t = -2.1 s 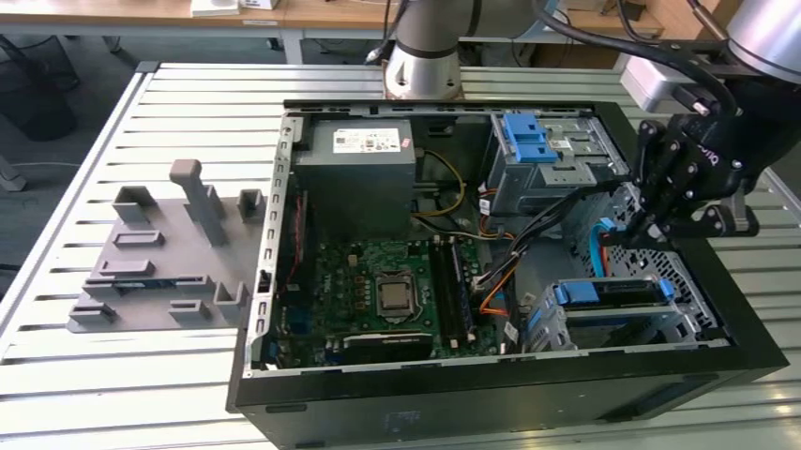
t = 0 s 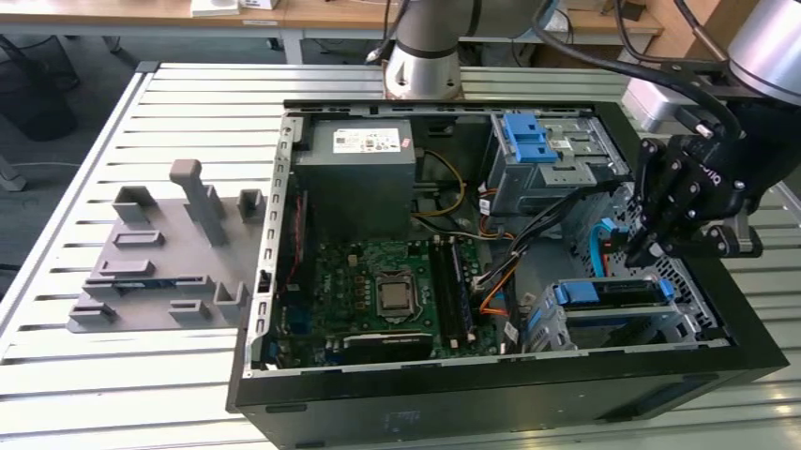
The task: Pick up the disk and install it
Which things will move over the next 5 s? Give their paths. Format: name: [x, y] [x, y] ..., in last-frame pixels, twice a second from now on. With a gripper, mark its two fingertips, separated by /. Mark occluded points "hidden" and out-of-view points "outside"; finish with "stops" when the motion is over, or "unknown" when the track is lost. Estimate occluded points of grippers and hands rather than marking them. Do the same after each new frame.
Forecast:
gripper: [638, 255]/[641, 260] [638, 260]/[641, 266] [638, 262]/[642, 268] [639, 262]/[642, 268] [640, 265]/[643, 271] [639, 269]/[643, 275] stops

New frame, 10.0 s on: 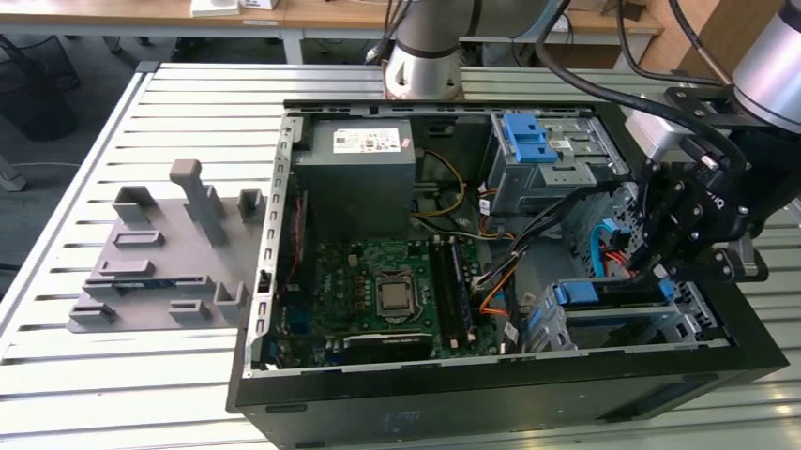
gripper: [640, 268]/[646, 281] [643, 273]/[644, 275] [643, 274]/[644, 274] [644, 273]/[644, 274] [644, 273]/[644, 274] [641, 274]/[641, 274] [637, 274]/[638, 274] [640, 270]/[640, 271] [632, 271]/[632, 271] [627, 268]/[627, 269] [631, 261]/[632, 262]

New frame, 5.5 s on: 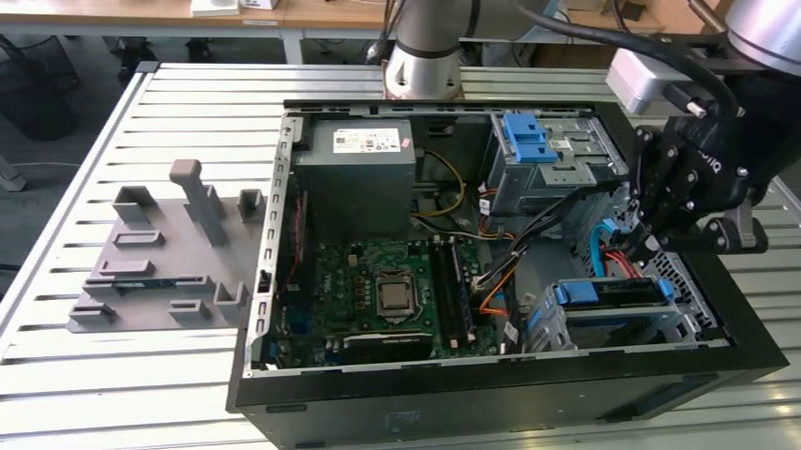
gripper: [637, 253]/[637, 254] [640, 246]/[640, 246] [634, 237]/[634, 237] [630, 230]/[630, 231] [628, 230]/[629, 231] [625, 228]/[629, 235] [622, 225]/[629, 238] [620, 226]/[627, 239] [618, 229]/[625, 242] [616, 232]/[623, 245] [616, 238]/[619, 244]

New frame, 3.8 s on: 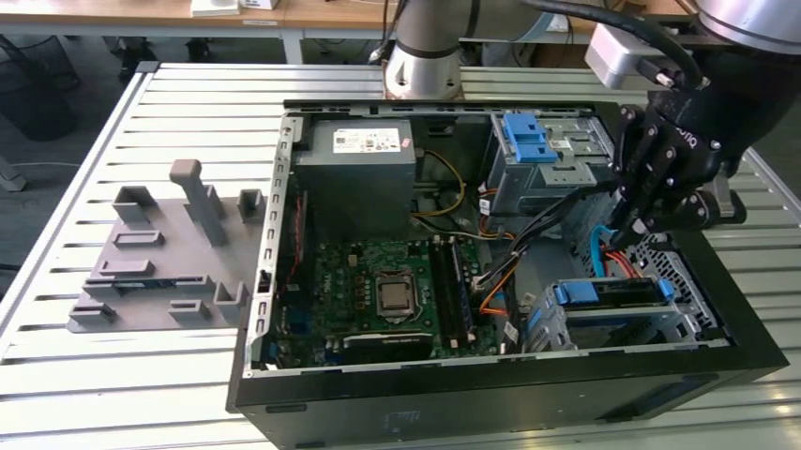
gripper: [619, 228]/[626, 241] [616, 231]/[624, 244] [615, 234]/[621, 246] [613, 235]/[615, 240] [609, 236]/[611, 241] [608, 245]/[611, 251] [609, 255]/[611, 260] [606, 256]/[608, 262] [608, 265]/[611, 270] [611, 272]/[613, 278] [612, 273]/[614, 278]

